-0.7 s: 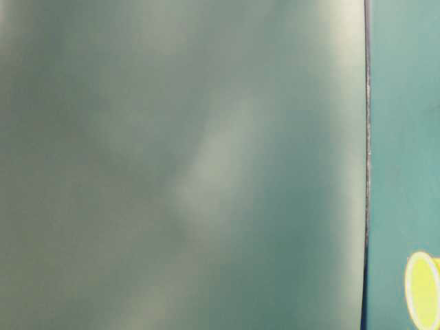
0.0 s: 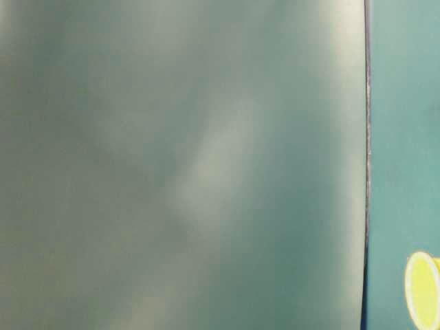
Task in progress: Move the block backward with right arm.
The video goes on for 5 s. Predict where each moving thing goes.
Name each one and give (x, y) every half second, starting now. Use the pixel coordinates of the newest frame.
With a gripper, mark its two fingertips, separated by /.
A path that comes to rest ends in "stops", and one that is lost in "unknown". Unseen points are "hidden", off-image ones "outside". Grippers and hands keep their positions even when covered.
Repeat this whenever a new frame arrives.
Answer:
orange block: hidden hidden hidden hidden hidden hidden hidden hidden hidden (399, 76) (367, 85)
black robot gripper: outside outside outside (342, 47)/(329, 52) (438, 59)/(413, 68) outside outside outside outside (405, 77)/(390, 82) (371, 87)/(361, 90)

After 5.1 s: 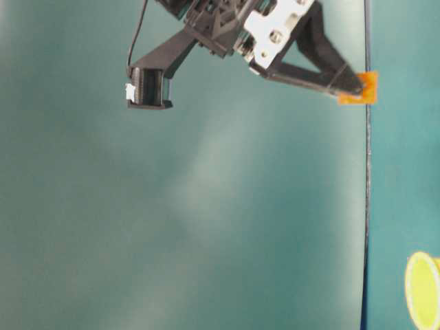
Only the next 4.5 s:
orange block: (358, 88) (321, 111) (307, 108) (305, 107) stops
black robot gripper: (362, 90)/(353, 92) (325, 113)/(320, 113) (310, 111)/(308, 111) (307, 111)/(305, 110) stops

